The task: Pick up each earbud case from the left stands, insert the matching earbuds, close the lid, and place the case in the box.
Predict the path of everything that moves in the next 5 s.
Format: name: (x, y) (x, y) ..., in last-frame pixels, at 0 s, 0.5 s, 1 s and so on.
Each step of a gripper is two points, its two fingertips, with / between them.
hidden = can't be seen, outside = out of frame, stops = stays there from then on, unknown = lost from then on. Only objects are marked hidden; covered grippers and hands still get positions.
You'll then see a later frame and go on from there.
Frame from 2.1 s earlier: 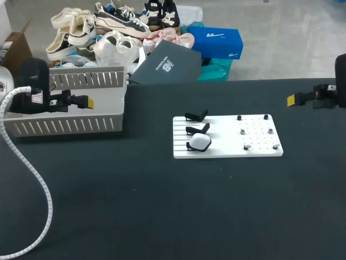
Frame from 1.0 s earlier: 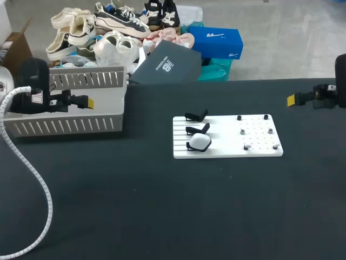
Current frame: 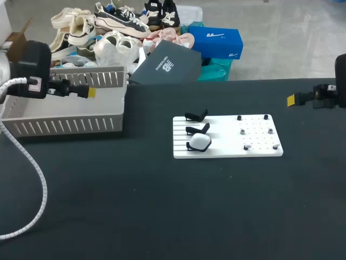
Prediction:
robot's left gripper: (72, 90)/(94, 94) (93, 80)/(106, 95) (124, 83)/(127, 104) (147, 94)/(147, 115) (162, 108)/(162, 130) (171, 119)/(172, 142) (179, 126)/(179, 146) (182, 131)/(184, 144) (186, 134)/(187, 146) (191, 137)/(192, 148) (194, 137)/(195, 148)

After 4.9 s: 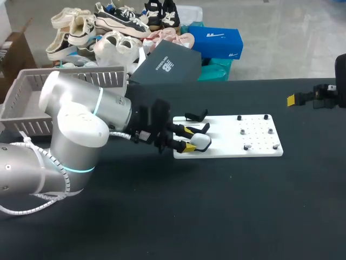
white earbud case: (200, 141) (200, 141) (200, 141) (200, 141) (199, 136) (200, 121) (203, 116) (204, 115) (205, 117) (214, 123) (217, 122)
robot's left gripper: (193, 138)/(194, 149) (196, 138)/(197, 148) (196, 138)/(197, 148) (198, 139)/(199, 148) (197, 136)/(198, 143) (198, 121)/(198, 128) (204, 115)/(205, 122) (203, 114)/(203, 121) (204, 116)/(204, 124) (213, 122)/(213, 130) (216, 122)/(216, 129)
robot's right gripper: (290, 103)/(314, 105) (290, 103)/(314, 105) (290, 103)/(314, 105) (290, 103)/(314, 105) (290, 103)/(314, 105) (290, 103)/(314, 105) (290, 103)/(314, 105) (290, 103)/(314, 105) (290, 103)/(314, 105) (289, 105)/(312, 106) (271, 121)/(292, 113)

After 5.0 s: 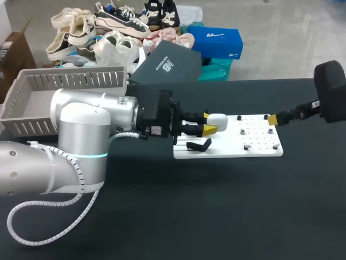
robot's right gripper: (271, 121)/(292, 113) (253, 128)/(273, 118) (235, 131)/(256, 122) (225, 132)/(245, 122) (220, 130)/(241, 121) (222, 128)/(243, 120) (221, 125)/(243, 117) (221, 120)/(243, 112) (223, 105)/(246, 96) (253, 115)/(278, 104) (265, 130)/(293, 119)

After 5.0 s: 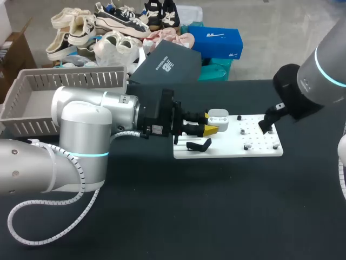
robot's right gripper: (265, 130)/(293, 119) (272, 139)/(287, 134) (271, 146)/(291, 138) (272, 148)/(289, 142) (272, 147)/(285, 142) (273, 147)/(284, 143) (273, 148)/(282, 144) (275, 147)/(280, 145) (274, 142)/(278, 140) (270, 123)/(274, 120) (262, 118)/(267, 115)

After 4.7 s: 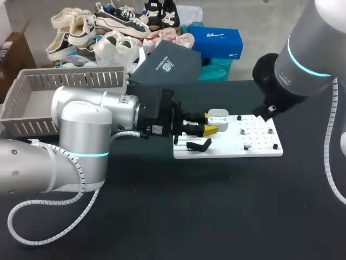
white earbud: hidden hidden hidden hidden hidden (233, 119) (231, 118) (228, 115) (225, 113) stops
robot's right gripper: (266, 117)/(270, 114) (258, 118)/(263, 115) (241, 119)/(245, 116) (230, 123)/(235, 120) (230, 121)/(235, 118) (236, 120)/(241, 119) (228, 120)/(234, 119) (224, 119)/(229, 118) (224, 115)/(230, 115) stops

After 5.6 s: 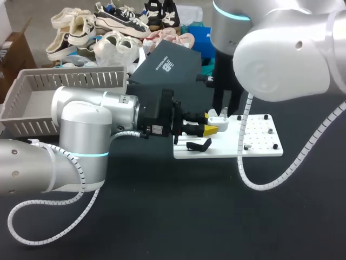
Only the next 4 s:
robot's right gripper: (223, 114)/(229, 115) (223, 116)/(229, 117) (223, 116)/(229, 117) (223, 117)/(228, 118) (222, 117)/(230, 119) (217, 115)/(232, 118) (225, 120)/(243, 123) (225, 118)/(244, 123) (234, 112)/(266, 119)

